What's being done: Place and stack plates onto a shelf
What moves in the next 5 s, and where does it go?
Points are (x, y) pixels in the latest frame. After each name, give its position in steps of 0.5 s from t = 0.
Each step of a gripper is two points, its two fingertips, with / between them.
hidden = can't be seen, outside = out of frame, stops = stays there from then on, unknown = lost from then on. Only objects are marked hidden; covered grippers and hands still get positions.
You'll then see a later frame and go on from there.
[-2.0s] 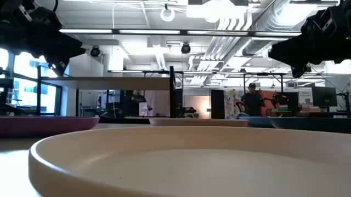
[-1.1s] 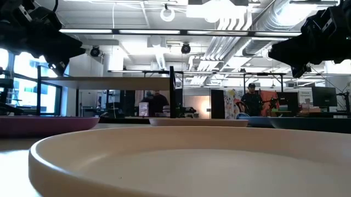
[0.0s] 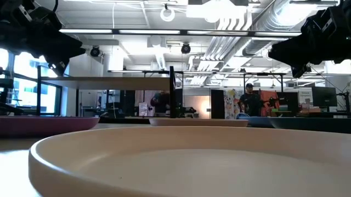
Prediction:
robot's left gripper: (85, 50)/(82, 45) (85, 50)/(82, 45) (89, 40)/(86, 35) (91, 22)/(89, 16) (85, 5)/outside outside outside outside outside (111, 21)/(114, 21) (120, 43)/(123, 42)
robot's right gripper: (272, 49)/(269, 55) (272, 49)/(269, 55) (272, 49)/(269, 55) (272, 49)/(269, 55) (270, 35)/(268, 41) outside (256, 2)/(259, 5) (242, 33)/(245, 34) (239, 64)/(243, 65) (240, 91)/(245, 91) (245, 106)/(250, 106)

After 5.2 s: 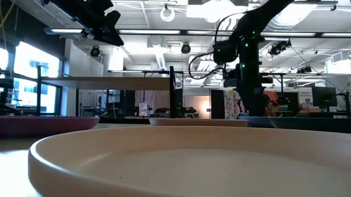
blue plate: (268, 122) (268, 122) (268, 122) (269, 121) (271, 119) (258, 103) (239, 81) (197, 51) (171, 34) (156, 41) (143, 48)
robot's left gripper: (121, 44)/(123, 44) (121, 44)/(123, 44) (121, 44)/(123, 44) (121, 44)/(123, 44) (121, 44)/(123, 44) (121, 44)/(123, 44) (121, 44)/(123, 44) (120, 40)/(123, 39) (115, 22)/(117, 19) (114, 9)/(117, 6) (114, 9)/(116, 6)
robot's right gripper: (247, 111)/(251, 110) (251, 122)/(255, 121) (252, 122)/(256, 120) (260, 126)/(261, 125) (260, 121)/(260, 121) (248, 100)/(248, 100) (226, 74)/(226, 74) (186, 41)/(186, 41) (165, 19)/(165, 19) (151, 29)/(151, 29) (151, 49)/(151, 49)

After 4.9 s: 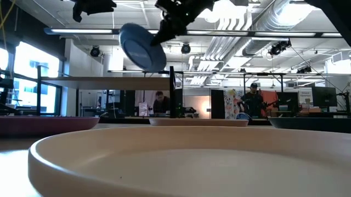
blue plate: (143, 48) (143, 54) (143, 60) (142, 65) (142, 67) (141, 68) stops
robot's left gripper: (114, 9)/(116, 6) (114, 9)/(116, 6) (114, 9)/(116, 6) (114, 9)/(116, 6) (114, 9)/(116, 6) (114, 9)/(116, 6) (114, 9)/(116, 6) (114, 9)/(116, 6) (114, 10)/(116, 7) (114, 13)/(116, 10) (113, 18)/(115, 15)
robot's right gripper: (150, 45)/(150, 45) (153, 62)/(153, 62) (156, 68)/(156, 68) (157, 68)/(157, 68) (159, 71)/(159, 71) (159, 73)/(159, 73) (161, 74)/(160, 73) (164, 72)/(162, 71) (164, 72)/(162, 71) (162, 70)/(161, 69) (165, 57)/(164, 55)

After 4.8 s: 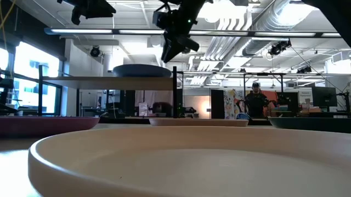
purple plate: (39, 126) (39, 126) (39, 126) (39, 126) (39, 126) (39, 126) (39, 126) (39, 126) (39, 126) (38, 126) (37, 119)
robot's left gripper: (114, 15)/(116, 12) (109, 33)/(111, 30) (87, 57)/(89, 53) (72, 72)/(75, 70) (58, 80)/(60, 78) (23, 68)/(23, 63) (14, 64)/(11, 57) (11, 85)/(5, 76) (18, 119)/(12, 115) (15, 133)/(10, 132) (18, 118)/(17, 118)
robot's right gripper: (164, 61)/(163, 60) (167, 45)/(167, 43) (172, 35)/(173, 35) (172, 29)/(173, 30) (185, 31)/(185, 32) (187, 28)/(186, 30) (187, 28)/(187, 30) (186, 20)/(186, 23) (186, 16)/(187, 19) stops

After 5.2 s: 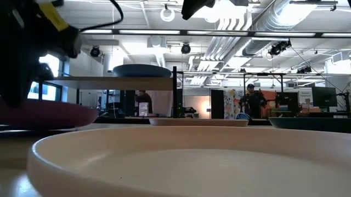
purple plate: (37, 114) (60, 68) (100, 32) (114, 39) (127, 47) (141, 54) (139, 56) (140, 59) (142, 64) (142, 67) (142, 67)
robot's left gripper: (16, 106)/(16, 106) (51, 30)/(51, 30) (94, 5)/(94, 5) (120, 14)/(120, 14) (135, 27)/(135, 27) (140, 47)/(140, 47) (139, 49)/(139, 49) (138, 51)/(138, 51) (137, 52)/(137, 51) (139, 41)/(139, 40) (130, 31)/(129, 30)
robot's right gripper: (185, 15)/(185, 18) (185, 15)/(185, 18) (186, 24)/(186, 25) (191, 28)/(191, 29) (199, 31)/(200, 31) (202, 34)/(202, 35) (202, 34)/(202, 35) (202, 34)/(202, 34) (202, 34)/(202, 34) (217, 33)/(218, 35) (228, 58)/(227, 60)

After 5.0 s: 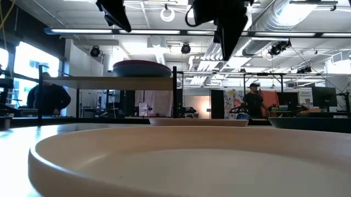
peach plate: (199, 123) (199, 123) (199, 123) (199, 123) (199, 123) (199, 123) (198, 121) (197, 117) (191, 98) (177, 57) (167, 30)
robot's left gripper: (130, 31)/(129, 30) (119, 27)/(119, 24) (118, 24)/(117, 21) (118, 24)/(117, 21) (118, 25)/(118, 22) (118, 25)/(118, 23) (119, 25)/(118, 23) (119, 25)/(118, 23) (117, 26)/(117, 24) (95, 35)/(95, 33) (79, 38)/(79, 37)
robot's right gripper: (228, 58)/(227, 60) (240, 90)/(236, 91) (243, 105)/(237, 105) (234, 102)/(228, 102) (236, 110)/(230, 110) (234, 125)/(228, 125) (229, 131)/(224, 130) (227, 132)/(226, 132) (222, 94)/(222, 94) (203, 32)/(203, 32) (174, 17)/(174, 17)

